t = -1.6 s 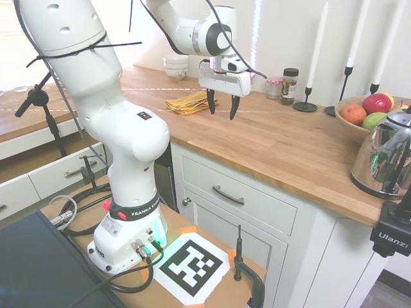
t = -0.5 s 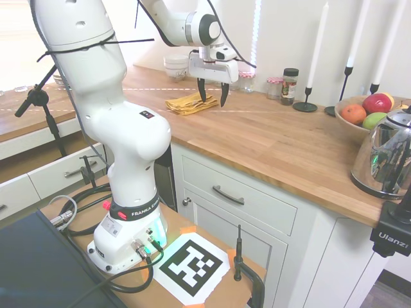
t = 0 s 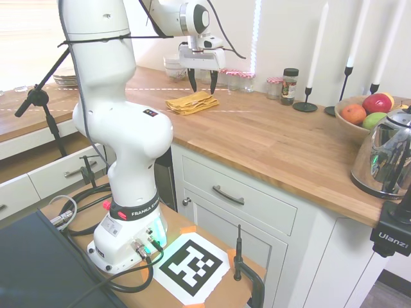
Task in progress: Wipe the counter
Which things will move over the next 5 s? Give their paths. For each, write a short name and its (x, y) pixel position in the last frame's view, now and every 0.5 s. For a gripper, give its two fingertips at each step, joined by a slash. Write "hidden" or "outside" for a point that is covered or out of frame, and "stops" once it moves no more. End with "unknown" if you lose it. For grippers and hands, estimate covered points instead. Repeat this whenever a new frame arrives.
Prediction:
yellow folded cloth: (191, 103) (192, 103) (192, 103) (192, 103) (193, 103) (198, 104) (204, 104) (208, 105) (215, 107) (236, 112) (254, 118)
robot gripper: (195, 91)/(212, 94) (194, 95)/(210, 97) (193, 98)/(208, 100) (191, 102)/(207, 103) (192, 102)/(208, 103) (197, 102)/(208, 103) (203, 103)/(208, 104) (207, 105)/(210, 106) (214, 106)/(217, 107) (235, 112)/(238, 112) (253, 118)/(256, 119)

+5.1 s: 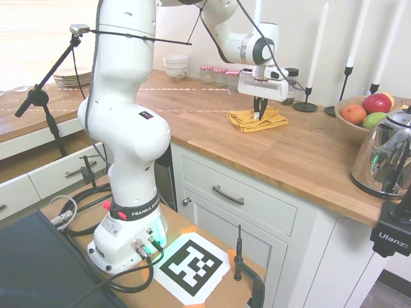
yellow folded cloth: (257, 119) (267, 125) (274, 129) (278, 131) (282, 133) (280, 133) (267, 128) (250, 121) (233, 115) (219, 110) (209, 107)
robot gripper: (256, 119)/(259, 120) (266, 124)/(269, 126) (273, 128)/(276, 130) (277, 130)/(280, 132) (281, 133)/(284, 134) (279, 133)/(282, 134) (266, 127)/(269, 128) (249, 119)/(252, 120) (232, 111)/(235, 113) (218, 106)/(220, 107) (207, 104)/(210, 106)

